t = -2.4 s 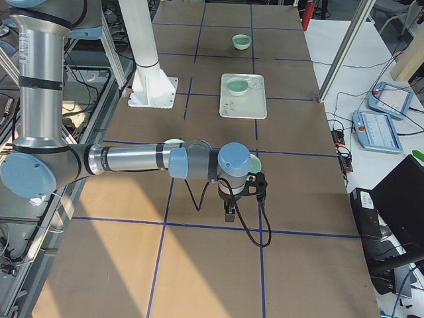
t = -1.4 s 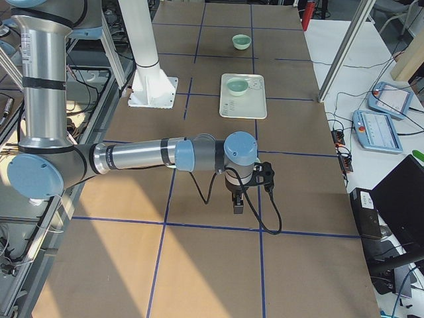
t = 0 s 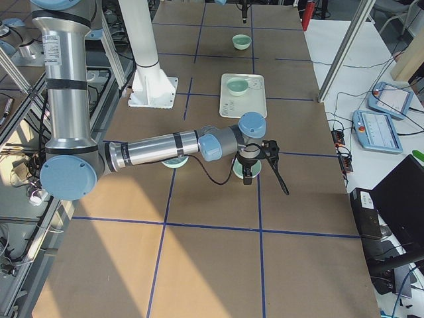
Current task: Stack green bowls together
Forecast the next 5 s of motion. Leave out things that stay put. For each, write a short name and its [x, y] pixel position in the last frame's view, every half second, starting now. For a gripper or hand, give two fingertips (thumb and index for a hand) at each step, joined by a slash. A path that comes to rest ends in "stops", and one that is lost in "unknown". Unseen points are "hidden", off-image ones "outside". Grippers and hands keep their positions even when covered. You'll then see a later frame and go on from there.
green bowl: [242, 42] [242, 42] [241, 41] [240, 39] [241, 33] [243, 29] [245, 28] [251, 37] [254, 47] [248, 60] [243, 73]
human hand: outside outside outside outside outside outside [421, 147]/[416, 144] [417, 152]/[411, 150] [415, 155]/[407, 154] stops
robot's left gripper: [245, 19]/[244, 24] [243, 29]/[243, 34] [241, 36]/[241, 41] [239, 39]/[239, 39] [240, 30]/[240, 30] [241, 27]/[241, 27] [244, 26]/[244, 26] [251, 30]/[251, 30] [251, 47]/[251, 47] [245, 64]/[245, 64] [239, 72]/[239, 72]
robot's right gripper: [244, 162]/[246, 182] [246, 163]/[247, 182] [248, 164]/[249, 182] [246, 164]/[247, 182] [245, 166]/[247, 183] [246, 172]/[247, 188] [246, 177]/[247, 181] [251, 169]/[251, 170] [261, 158]/[261, 159] [267, 151]/[267, 152] [270, 144]/[270, 145]

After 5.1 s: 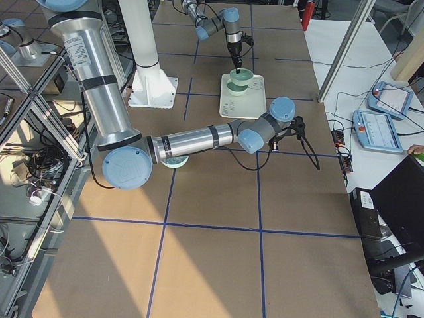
green bowl: [241, 77] [239, 81] [237, 85] stops
robot's left gripper: [238, 73]/[238, 73] [235, 75]/[236, 75] [234, 73]/[236, 76] [241, 56]/[244, 62] [250, 37]/[251, 43] [254, 23]/[254, 29] [255, 17]/[255, 23] [256, 16]/[255, 22] [256, 15]/[255, 22] [256, 13]/[255, 19] [254, 4]/[251, 11]
robot's right gripper: [271, 143]/[271, 144] [271, 142]/[271, 143] [271, 138]/[271, 139] [267, 114]/[267, 115] [254, 97]/[254, 98] [242, 86]/[242, 87] [240, 84]/[240, 85] [239, 85]/[239, 86] [240, 80]/[240, 90] [246, 80]/[245, 93] [251, 100]/[252, 114]

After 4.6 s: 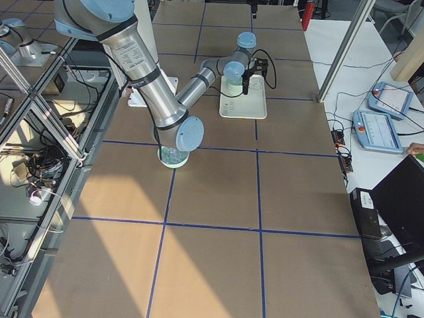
robot's left gripper: [255, 12]/[254, 18] [253, 3]/[251, 9] outside/[247, 3] outside/[244, 1] outside/[237, 1] stops
robot's right gripper: [247, 82]/[246, 95] [251, 104]/[253, 119] [251, 145]/[257, 162] [244, 182]/[250, 203] [243, 194]/[249, 216] [239, 199]/[243, 221] [239, 201]/[242, 224] [240, 202]/[243, 227] [238, 202]/[239, 227] stops

